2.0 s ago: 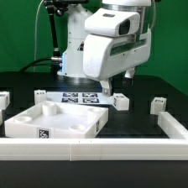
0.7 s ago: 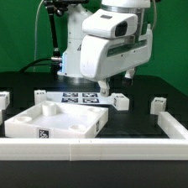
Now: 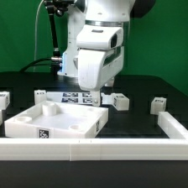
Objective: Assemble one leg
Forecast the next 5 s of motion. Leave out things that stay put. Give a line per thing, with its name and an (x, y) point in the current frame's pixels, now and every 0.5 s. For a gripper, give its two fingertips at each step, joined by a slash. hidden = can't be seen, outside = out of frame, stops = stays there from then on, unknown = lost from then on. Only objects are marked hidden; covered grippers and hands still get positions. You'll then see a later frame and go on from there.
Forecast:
white square tabletop: (60, 121) (60, 121) (60, 121) (60, 121) (60, 122) (68, 123) (79, 125) (81, 126) (99, 127) (115, 127) (126, 127)
gripper: (98, 104)/(107, 95) (91, 105)/(99, 96) (76, 114)/(84, 105) (77, 117)/(83, 110) (80, 114)/(81, 113) (80, 114)/(81, 113) (89, 115)/(90, 114) (89, 115)/(90, 114) (98, 116)/(98, 115) (109, 116)/(109, 115) (130, 117)/(129, 116)

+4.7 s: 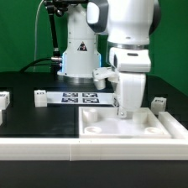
white square tabletop: (121, 127) (129, 128) (131, 128) stops
gripper: (120, 116)/(120, 115) (130, 117)/(129, 116) (132, 122)/(127, 112) (133, 121)/(127, 111) (140, 96)/(136, 90) (137, 97)/(140, 91) (138, 97)/(158, 93) (138, 97)/(162, 94) (144, 96)/(172, 94) (146, 98)/(174, 97) (141, 99)/(168, 99)

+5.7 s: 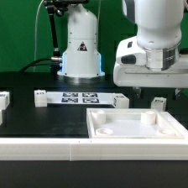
white table leg with tags: (158, 105) (158, 105) (158, 105) (157, 105) (157, 105) (152, 90) (150, 95) (148, 91) (152, 89) (158, 81) (154, 89)
gripper: (145, 98)/(172, 98) (142, 101)/(168, 103) (143, 104)/(169, 106) (152, 106)/(163, 107) (152, 106)/(163, 107) (146, 92)/(158, 93) (148, 93)/(161, 94) (141, 87)/(154, 86) (146, 84)/(159, 83) (150, 66)/(164, 64) (148, 78)/(162, 77)

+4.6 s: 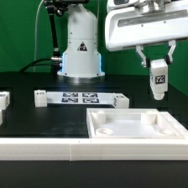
white table leg with tags: (159, 79) (152, 91) (152, 93) (152, 90) (164, 98) (167, 106) (168, 111) (167, 113) stops
gripper: (151, 66)/(165, 64) (146, 77)/(160, 76) (147, 80)/(160, 79) (145, 75)/(159, 74) (157, 81)/(172, 80) (161, 89)/(175, 88) (160, 94)/(175, 93) (160, 97)/(174, 96) (152, 98)/(182, 97) (150, 98)/(183, 97) (151, 89)/(184, 87)

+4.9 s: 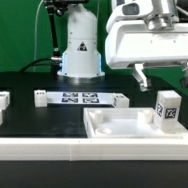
gripper: (151, 89)/(184, 87) (152, 96)/(184, 92) (151, 96)/(183, 90) (151, 97)/(183, 91) (152, 101)/(185, 95) (161, 100)/(176, 97) (158, 100)/(175, 98) (158, 98)/(173, 100) (160, 98)/(173, 100) (151, 100)/(186, 103) (144, 105)/(182, 104)

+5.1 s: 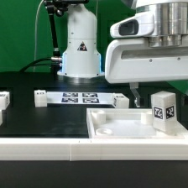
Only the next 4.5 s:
white square tabletop: (131, 128) (131, 128) (127, 127) (129, 128) (131, 128) stops
white table leg with tags: (164, 114) (164, 114) (162, 115) (163, 115) (167, 115) stops
gripper: (145, 106)/(182, 104) (144, 107)/(176, 102) (153, 105)/(167, 103) (154, 105)/(170, 104) (162, 105)/(178, 106) (167, 105)/(180, 108) (154, 105)/(184, 109) (144, 106)/(182, 107) (149, 109)/(185, 107) (150, 110)/(179, 107)

